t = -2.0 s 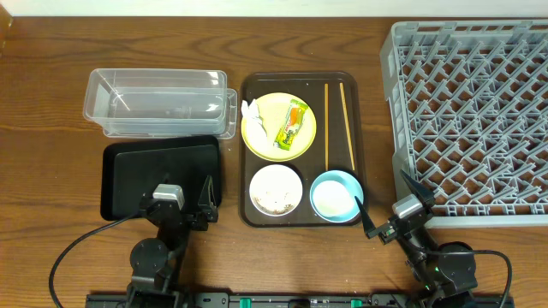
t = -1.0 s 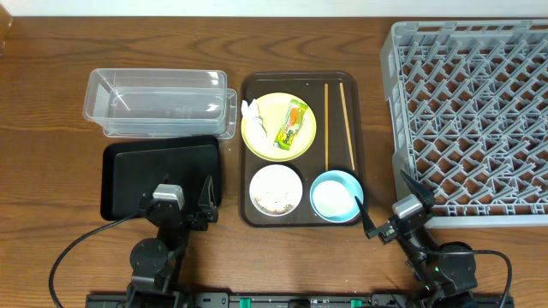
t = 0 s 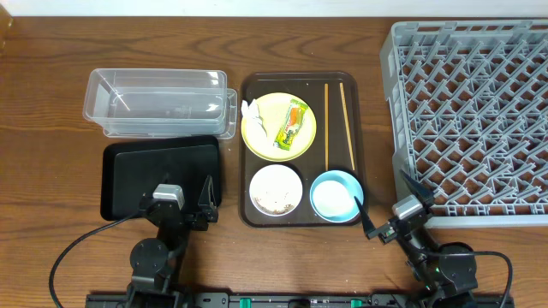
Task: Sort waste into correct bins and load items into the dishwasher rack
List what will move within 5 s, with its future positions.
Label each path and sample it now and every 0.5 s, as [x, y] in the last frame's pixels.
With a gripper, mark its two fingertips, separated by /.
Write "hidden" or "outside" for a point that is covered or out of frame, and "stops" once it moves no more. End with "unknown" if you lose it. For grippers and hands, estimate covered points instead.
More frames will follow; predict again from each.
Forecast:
robot's left gripper: [167, 175]/[208, 177] [175, 160]/[215, 170] [204, 152]/[241, 156] [228, 144]/[261, 143] [251, 132]/[287, 134] [296, 164]/[325, 175] [309, 193]/[325, 201] [310, 182]/[312, 182] [278, 150]/[291, 151] [309, 185]/[326, 191] [322, 196]/[323, 197]
robot's right gripper: [355, 197]/[397, 172] [355, 198]/[395, 171] [350, 163]/[391, 143] [344, 154]/[380, 146] [367, 138]/[405, 142] [368, 138]/[407, 142] [368, 138]/[407, 142] [368, 138]/[407, 142] [369, 137]/[408, 142] [396, 138]/[433, 153] [395, 140]/[431, 155]

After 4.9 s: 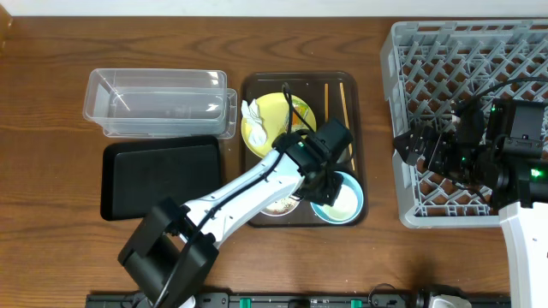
white cup: [339, 202] [322, 165] [308, 129] [308, 130] [316, 130] [371, 142] [416, 154] [422, 166] [427, 173] stops
robot's left gripper: [323, 195]/[324, 196] [295, 154]/[296, 154] [286, 132]/[286, 132] [286, 133]/[287, 133] [286, 133]/[286, 132] [286, 133]/[286, 132] [285, 133]/[286, 132] [285, 133]/[286, 132] [287, 141]/[291, 138] [264, 122]/[288, 124] [274, 118]/[293, 122]
robot's right gripper: [395, 140]/[432, 155] [392, 139]/[428, 152] [324, 147]/[341, 119] [309, 151]/[318, 118] [309, 145]/[316, 123] [335, 140]/[347, 126] [427, 170]/[454, 181] [431, 170]/[457, 181] [410, 158]/[450, 176] [394, 129]/[433, 139] [389, 135]/[428, 144]

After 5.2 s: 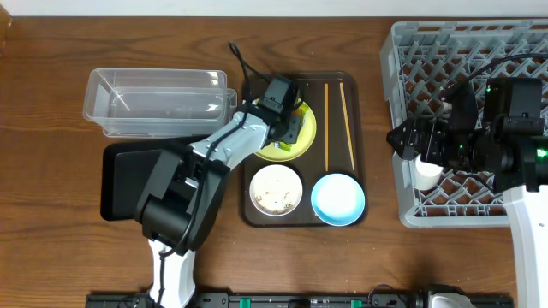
green snack wrapper: [291, 125] [282, 103] [236, 108] [205, 109] [200, 105] [200, 105] [200, 105] hidden [200, 105] stops
crumpled white napkin: hidden [254, 122] [254, 122] [254, 122] [254, 122] hidden hidden hidden [186, 104] stops
white bowl: [276, 190] [276, 190] [276, 190] [276, 190] [276, 190] [276, 190] [276, 190] [276, 190] [274, 189] [268, 186] [252, 181]
leftover rice: [276, 194] [276, 194] [276, 194] [276, 194] [276, 194] [276, 194] [276, 194] [276, 194] [274, 193] [268, 190] [250, 185]
robot's left gripper: [282, 125]/[292, 128] [265, 101]/[265, 101] [190, 92]/[214, 90] [249, 104]/[274, 109] [261, 134]/[262, 134] [223, 79]/[224, 79] [192, 105]/[220, 104] [249, 157]/[276, 162] [285, 177]/[305, 179] [294, 185]/[295, 185] [269, 175]/[270, 175]

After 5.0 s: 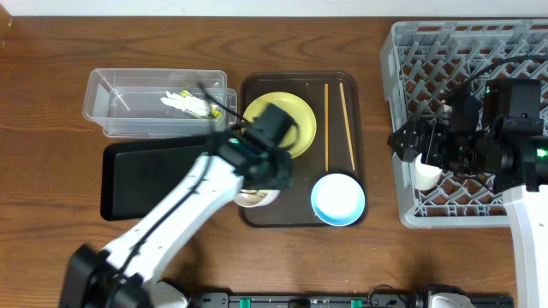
white bowl: [255, 182] [208, 160] [194, 157] [184, 150] [187, 155] [201, 161] [236, 173] [267, 184] [273, 185] stops
leftover rice: [254, 187] [200, 171] [182, 184] [177, 181] stops
robot's left gripper: [273, 176]/[274, 176] [212, 148]/[213, 148] [185, 145]/[185, 145] [176, 141]/[176, 141] [177, 146]/[177, 145] [196, 157]/[196, 156] [252, 172]/[253, 172] [290, 188]/[293, 189] [282, 175]/[306, 182] [240, 125]/[273, 132] [200, 136]/[247, 147]

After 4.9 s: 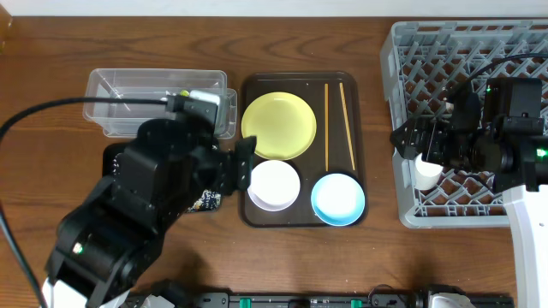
light blue bowl: [337, 199] [337, 199] [337, 199] [337, 199] [337, 199] [337, 199] [337, 199] [337, 199] [341, 195] [376, 154] [437, 117]
robot's left gripper: [202, 131]/[250, 142] [189, 116]/[238, 127] [159, 149]/[203, 153] [156, 171]/[198, 173] [165, 175]/[204, 177] stops
robot's right gripper: [392, 135]/[433, 145] [392, 135]/[433, 145] [392, 135]/[433, 145] [392, 135]/[433, 145] [392, 135]/[433, 145] [392, 135]/[433, 145] [352, 159]/[387, 162] [356, 190]/[369, 191] [361, 199]/[361, 199] [406, 151]/[406, 151] [528, 119]/[528, 119]

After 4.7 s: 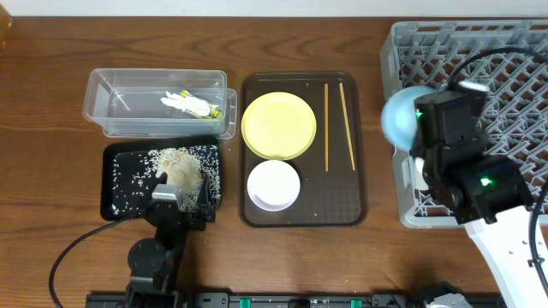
light blue bowl: [410, 118] [450, 117] [490, 116] [476, 105] [468, 103] [486, 105] [474, 114] [447, 134] stops
wooden chopstick: [326, 127] [326, 127] [326, 127] [326, 127] [326, 127] [326, 127] [326, 127] [326, 127] [326, 127] [329, 127] [358, 100]
robot's right gripper: [456, 124]/[456, 124] [538, 121]/[538, 121] [504, 119]/[504, 119] [487, 105]/[487, 105] [479, 102]/[479, 102] [502, 107]/[502, 107] [474, 109]/[475, 109] [408, 108]/[434, 103] [313, 147]/[327, 147] [326, 149]/[332, 150] [345, 134]/[345, 134]

